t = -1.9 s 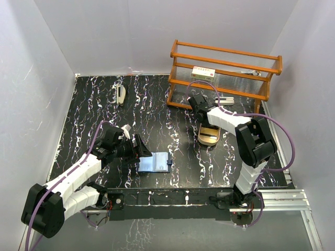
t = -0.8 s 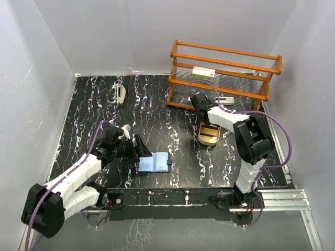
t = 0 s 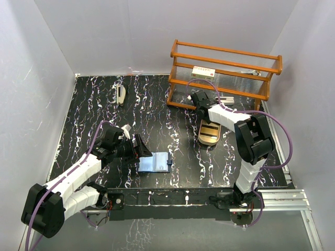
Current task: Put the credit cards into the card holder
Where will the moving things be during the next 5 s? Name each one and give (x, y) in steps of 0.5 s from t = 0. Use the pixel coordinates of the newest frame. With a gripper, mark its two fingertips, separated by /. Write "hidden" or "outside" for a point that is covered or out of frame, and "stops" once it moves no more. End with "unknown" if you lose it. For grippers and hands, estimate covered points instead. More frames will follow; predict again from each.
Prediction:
black credit card: hidden hidden hidden hidden hidden hidden (158, 137) (156, 152) (157, 160) (160, 160) (160, 160)
robot's left gripper: (139, 160)/(152, 155) (139, 160)/(152, 155) (139, 160)/(152, 155) (139, 160)/(152, 155) (140, 160)/(151, 156) (143, 158)/(145, 157) (143, 159)/(143, 159) (140, 164)/(141, 164) stops
robot's right gripper: (214, 119)/(218, 115) (214, 118)/(217, 116) (215, 118)/(217, 116) (213, 115)/(215, 114) (210, 114)/(211, 114) (190, 117)/(191, 116) (160, 137)/(162, 136) (158, 154)/(159, 154) (158, 161)/(159, 162) (162, 160)/(163, 161) (162, 160)/(163, 160)

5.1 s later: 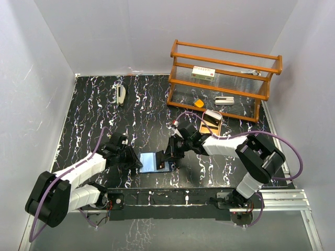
robot's left gripper: (141, 166)/(142, 165) (138, 164)/(140, 163) (139, 165)/(140, 165) (139, 165)/(140, 165) (137, 159)/(137, 158) (137, 161)/(137, 161) (138, 160)/(139, 160) (138, 160)/(139, 160) (140, 160)/(141, 159) (141, 160)/(142, 160) (143, 161)/(143, 160)

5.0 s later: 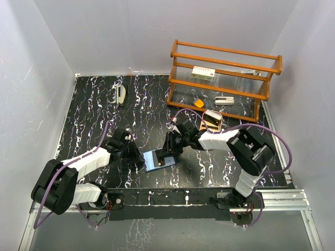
robot's left gripper: (143, 161)/(144, 160) (145, 160)/(145, 160) (145, 159)/(146, 159) (140, 153)/(146, 151) (135, 146)/(150, 141) (129, 147)/(145, 145) (129, 143)/(145, 144) (131, 145)/(147, 146) stops
robot's right gripper: (160, 155)/(163, 156) (159, 155)/(163, 155) (154, 156)/(158, 156) (155, 144)/(160, 144) (184, 124)/(189, 122) (206, 112)/(212, 109) (209, 114)/(216, 110) (209, 119)/(217, 114) (211, 119)/(218, 114) stops

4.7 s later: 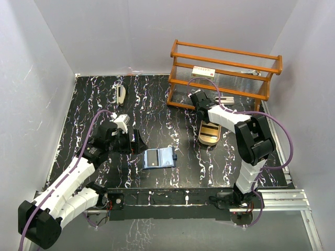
black credit card: hidden hidden hidden hidden hidden (175, 127) (158, 133) (154, 137) (154, 140) (152, 144) (153, 153)
robot's left gripper: (132, 146)/(147, 147) (132, 146)/(147, 147) (132, 147)/(147, 147) (132, 147)/(147, 147) (138, 148)/(150, 148) (148, 148)/(155, 144) (150, 142)/(154, 139) (150, 139)/(152, 138) (150, 138)/(150, 138) (149, 141)/(149, 141) (151, 151)/(151, 151)
robot's right gripper: (213, 118)/(218, 115) (214, 118)/(217, 115) (215, 116)/(217, 115) (210, 117)/(211, 117) (200, 121)/(202, 121) (171, 131)/(172, 131) (160, 135)/(160, 135) (158, 138)/(158, 138) (157, 140)/(158, 140) (159, 139)/(163, 139) (166, 145)/(172, 145)

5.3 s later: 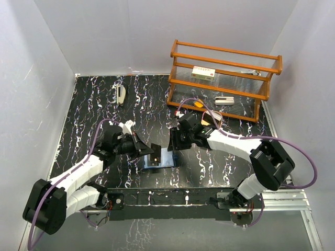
black credit card: (155, 153) (157, 156) (155, 160) (154, 159) (153, 157) (153, 157) (152, 158) stops
robot's left gripper: (153, 151)/(153, 151) (154, 154)/(155, 153) (152, 158)/(153, 157) (151, 157)/(151, 156) (149, 155)/(150, 155) (151, 155)/(151, 154) (150, 156)/(150, 155) stops
robot's right gripper: (168, 150)/(174, 149) (170, 153)/(174, 152) (172, 153)/(174, 153) (171, 159)/(173, 159) (173, 156)/(178, 155) (169, 155)/(175, 155) (168, 154)/(172, 153) (168, 151)/(171, 150) (167, 150)/(170, 149) (166, 150)/(170, 149) (168, 153)/(173, 152)

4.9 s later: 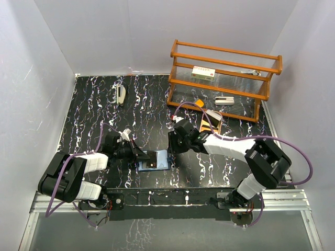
black credit card: (151, 159) (151, 159) (151, 158) (152, 158) (149, 158) (149, 158) (153, 159) (156, 159) (157, 159) (158, 160) (161, 160)
robot's left gripper: (149, 158)/(149, 157) (149, 157)/(149, 156) (149, 157)/(149, 157) (150, 157)/(150, 157) (144, 154)/(150, 150) (144, 155)/(150, 151) (148, 157)/(153, 152) (151, 157)/(156, 153) (149, 153)/(156, 149) (138, 154)/(145, 149) (139, 156)/(146, 151)
robot's right gripper: (168, 152)/(173, 151) (166, 161)/(170, 160) (165, 162)/(169, 162) (165, 162)/(169, 162) (168, 161)/(171, 160) (166, 159)/(169, 158) (163, 159)/(166, 158) (162, 159)/(166, 159) (165, 158)/(170, 158) (158, 152)/(162, 153) (149, 153)/(153, 153)

